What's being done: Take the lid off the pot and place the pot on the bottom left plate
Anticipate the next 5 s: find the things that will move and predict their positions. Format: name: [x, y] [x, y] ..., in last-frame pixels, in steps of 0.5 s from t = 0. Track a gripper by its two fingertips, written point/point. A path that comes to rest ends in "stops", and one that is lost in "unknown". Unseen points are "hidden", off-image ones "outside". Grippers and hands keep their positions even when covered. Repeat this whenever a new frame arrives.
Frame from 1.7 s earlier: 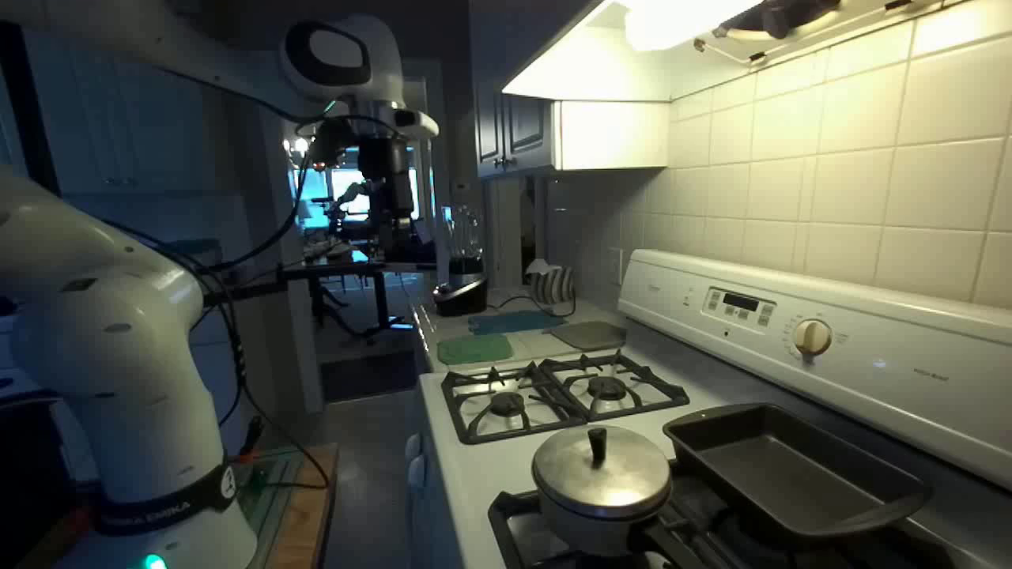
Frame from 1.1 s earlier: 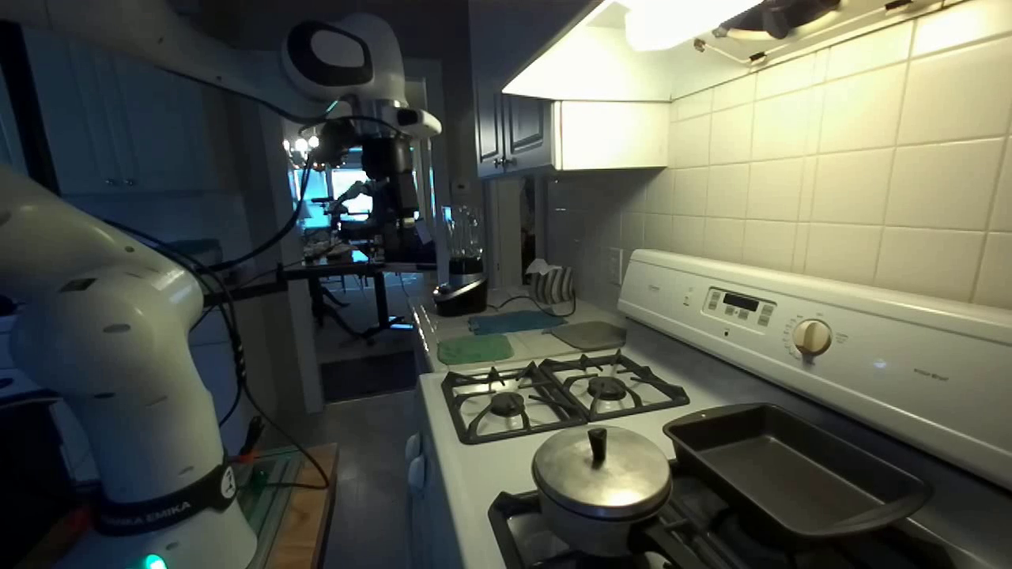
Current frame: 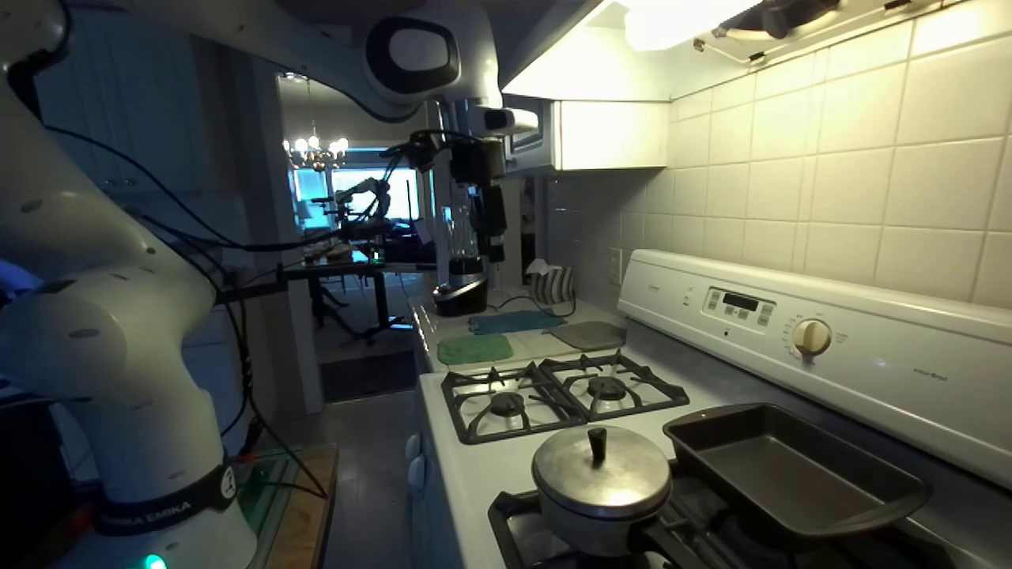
gripper: [498, 261]/[488, 255] [521, 260]/[508, 254] [521, 260]/[508, 254] [520, 262]/[508, 256] [522, 294]/[514, 282] [553, 328]/[539, 314] [557, 376]/[548, 351] [553, 387]/[545, 361] [557, 431]/[550, 397] [586, 451]/[573, 413] [599, 455]/[586, 422]

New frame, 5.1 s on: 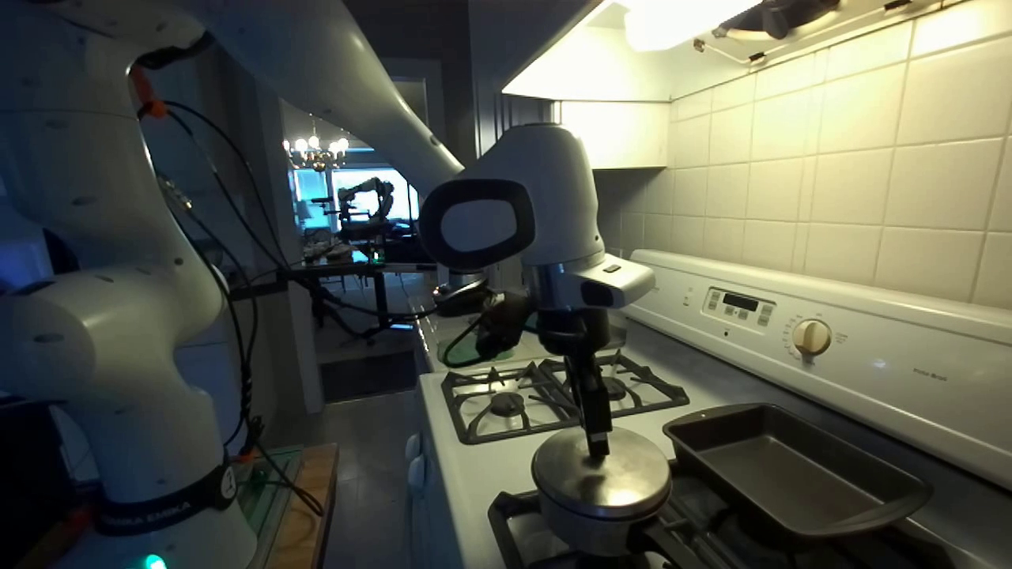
silver pot lid with black knob: [601, 468] [603, 467] [607, 460] [608, 490] [608, 520] [609, 548] hidden hidden hidden hidden hidden
gripper: [600, 454]/[590, 426] [605, 449]/[600, 438] [609, 444]/[605, 432] [621, 428]/[616, 416] [629, 450]/[629, 435] [598, 560]/[611, 534] outside outside outside outside outside

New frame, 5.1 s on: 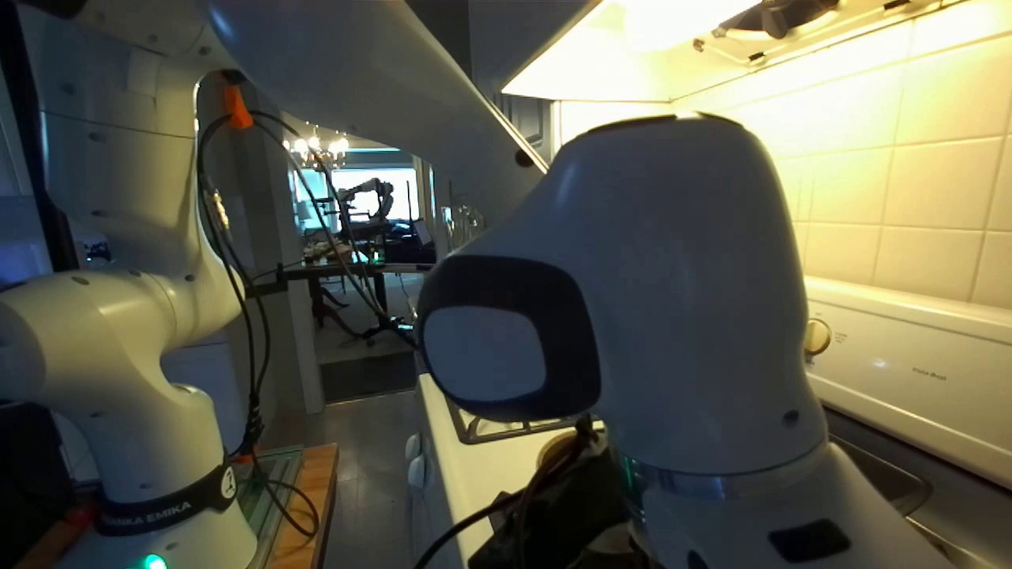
gripper: outside outside outside outside outside outside outside/[735, 523] outside/[724, 521] outside/[712, 499] [683, 543]/[663, 467] [647, 542]/[627, 470]

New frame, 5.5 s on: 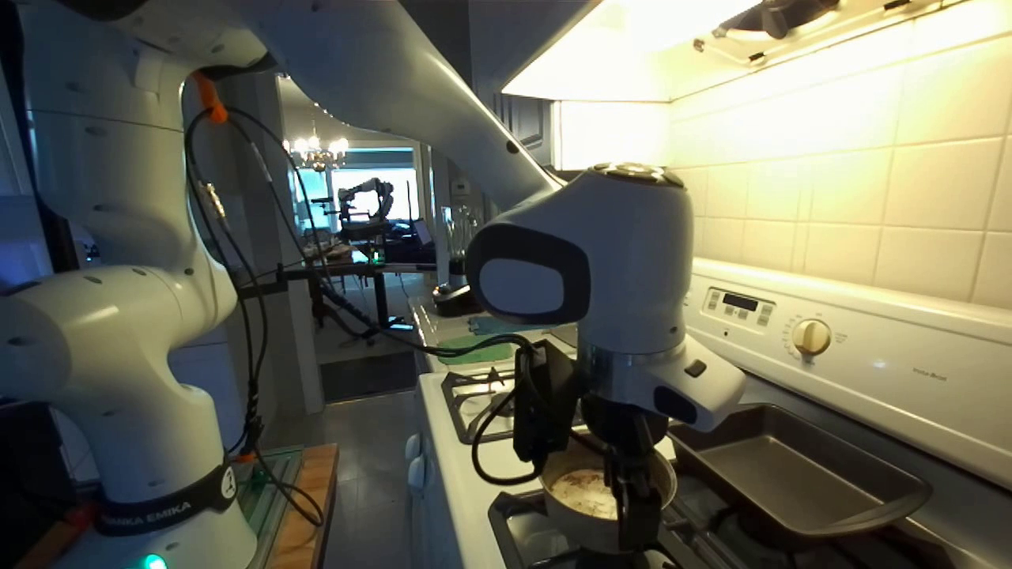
metal pot with black handle: [612, 496] [612, 496] [612, 496] [612, 496] [616, 486] [624, 460] [602, 412] [571, 379] [543, 369] [525, 368] [517, 371]
gripper: [629, 548]/[613, 487] [616, 543]/[611, 520] [614, 552]/[609, 531] outside/[606, 534] [620, 550]/[619, 546] [637, 514]/[636, 511] [625, 431]/[623, 429] [600, 398]/[598, 396] [573, 385]/[571, 384] [553, 381]/[551, 380] [545, 381]/[543, 380]

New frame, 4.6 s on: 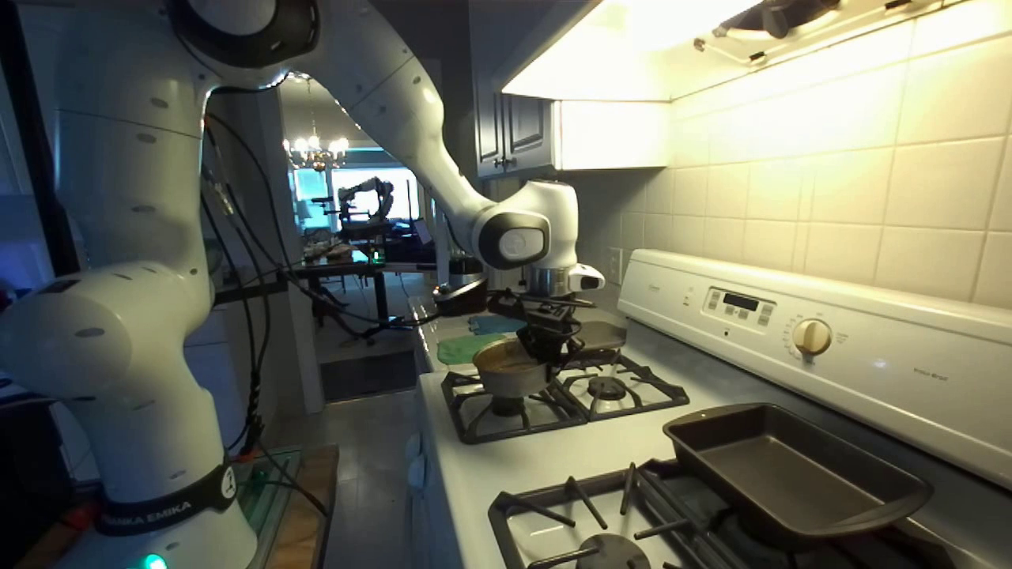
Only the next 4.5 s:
gripper: [551, 380]/[549, 380] [544, 382]/[542, 381] [544, 385]/[542, 385] [543, 385]/[541, 384] [542, 385]/[540, 384] [547, 393]/[531, 390] [554, 395]/[524, 388] [567, 377]/[526, 366] [575, 353]/[541, 337] [575, 335]/[550, 315]

